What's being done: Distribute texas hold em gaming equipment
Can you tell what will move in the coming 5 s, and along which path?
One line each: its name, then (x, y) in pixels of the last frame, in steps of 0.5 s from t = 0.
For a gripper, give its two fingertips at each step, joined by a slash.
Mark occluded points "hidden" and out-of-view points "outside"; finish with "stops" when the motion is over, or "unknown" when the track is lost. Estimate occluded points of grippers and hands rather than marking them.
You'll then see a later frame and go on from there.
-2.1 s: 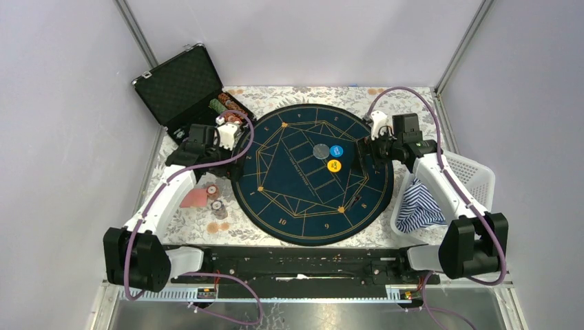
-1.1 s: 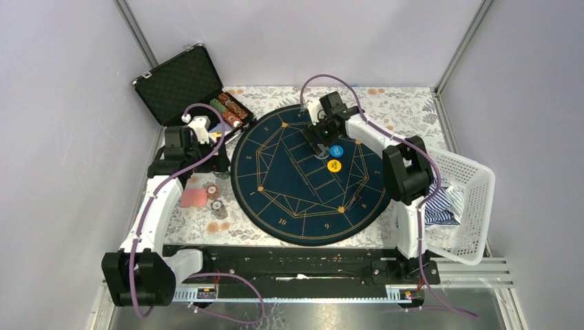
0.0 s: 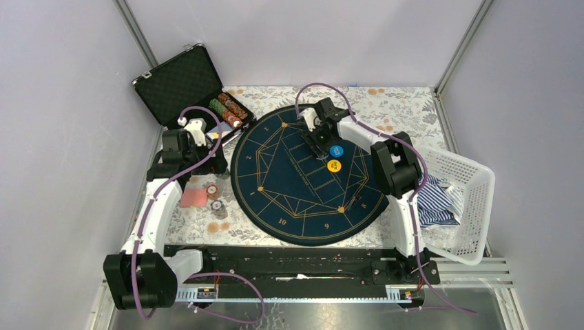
clear dealer button: (320, 151) (315, 157) hidden hidden hidden (294, 206) stops
robot's left gripper: (201, 164)/(226, 163) (196, 166)/(221, 161) (194, 168)/(219, 161) (190, 169)/(214, 160) stops
robot's right gripper: (315, 156)/(325, 147) (297, 165)/(305, 151) (293, 207)/(297, 191) (291, 212)/(294, 195) (291, 219)/(296, 198) (308, 166)/(323, 148) (329, 160)/(348, 149) (327, 168)/(345, 159) (326, 158)/(344, 150) (330, 155)/(344, 149) (328, 154)/(339, 149)

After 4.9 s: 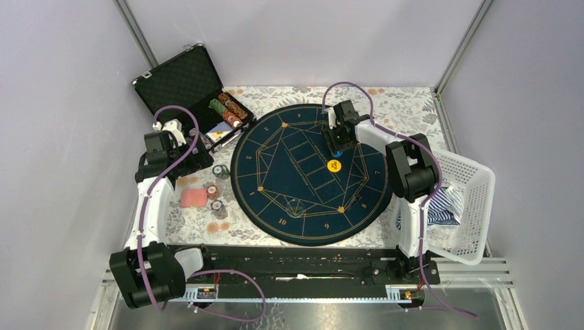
blue blind button: (337, 151) hidden hidden hidden hidden (266, 155) stops
yellow blind button: (334, 166) (334, 166) (334, 166) (334, 166) hidden (334, 166) (334, 166) (334, 166) (336, 163) (340, 156) (345, 151)
robot's right gripper: (330, 154)/(341, 149) (278, 141)/(288, 134) (263, 151)/(272, 144) (260, 155)/(269, 147) (260, 160)/(271, 149) (269, 161)/(285, 147) (320, 162)/(338, 149) (323, 173)/(340, 161) (328, 169)/(340, 161) (333, 159)/(343, 153) (346, 141)/(356, 136)

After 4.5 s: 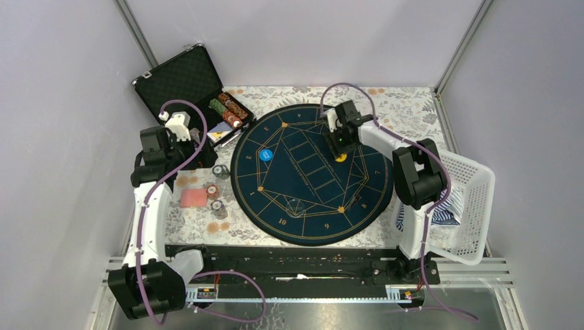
yellow blind button: (340, 156) (345, 151) (350, 146) (351, 145) (351, 145) (351, 145) (351, 145) hidden hidden hidden hidden
robot's left gripper: (191, 156)/(216, 155) (191, 157)/(216, 156) (192, 158)/(217, 156) (190, 157)/(215, 157) (190, 161)/(214, 168) (202, 162)/(215, 180) (212, 157)/(213, 180) (220, 157)/(218, 180) (225, 161)/(222, 181) stops
robot's right gripper: (334, 157)/(344, 151) (346, 142)/(357, 137) (343, 148)/(359, 141) (341, 131)/(362, 122) (336, 138)/(355, 129) (333, 156)/(349, 147) (334, 156)/(349, 146) (333, 158)/(348, 149) stops

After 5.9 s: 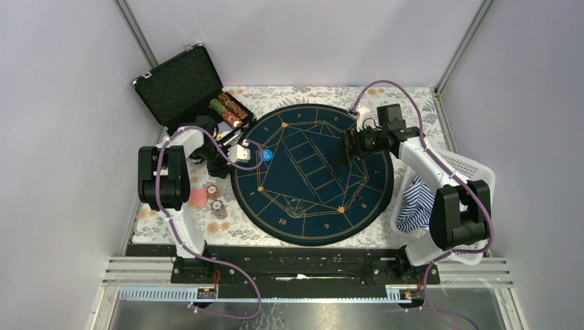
robot's left gripper: (226, 169)/(225, 178) (229, 156)/(229, 165) (273, 147)/(273, 156) (294, 161)/(295, 169) (295, 162)/(296, 172) (296, 150)/(298, 172) (254, 121)/(270, 139) (272, 136)/(287, 153) (287, 146)/(300, 161) (289, 153)/(298, 164) (289, 156)/(295, 164)
robot's right gripper: (333, 161)/(348, 153) (335, 160)/(349, 153) (343, 154)/(358, 149) (349, 148)/(364, 144) (351, 148)/(367, 143) (351, 147)/(367, 142) (343, 148)/(359, 142) (339, 149)/(355, 142) (345, 150)/(362, 144) stops

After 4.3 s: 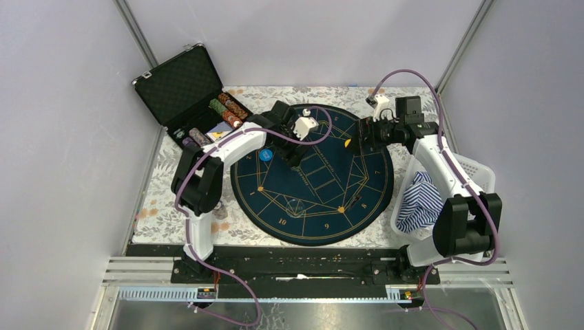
robot's left gripper: (288, 151)/(298, 164) (290, 156)/(296, 163) (279, 172)/(283, 182) (290, 212)/(289, 222) (301, 224)/(299, 234) (300, 219)/(297, 239) (290, 144)/(302, 163) (288, 156)/(299, 169) (293, 159)/(298, 166) (261, 144)/(268, 150) (240, 155)/(247, 160)

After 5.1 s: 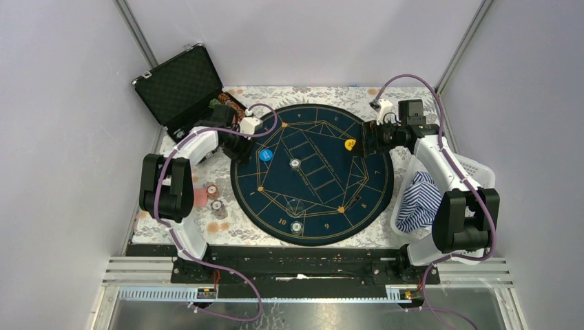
green-and-white poker chips: (295, 164) (295, 164) (295, 164) (295, 164) (295, 164) hidden hidden hidden hidden hidden (356, 128)
robot's left gripper: (241, 157)/(248, 163) (242, 165)/(248, 170) (240, 162)/(256, 175) (225, 136)/(247, 144) (217, 136)/(239, 142) (215, 136)/(238, 142) (216, 137)/(238, 142) (217, 137)/(239, 143) (217, 139)/(240, 145) (218, 139)/(240, 145) (221, 145)/(242, 153)
robot's right gripper: (351, 152)/(369, 147) (351, 153)/(369, 147) (351, 153)/(369, 147) (312, 150)/(329, 139) (285, 167)/(300, 153) (289, 171)/(302, 159) (296, 167)/(304, 161) (348, 126)/(358, 122) (352, 124)/(362, 121) (352, 129)/(361, 126) (347, 127)/(366, 121)

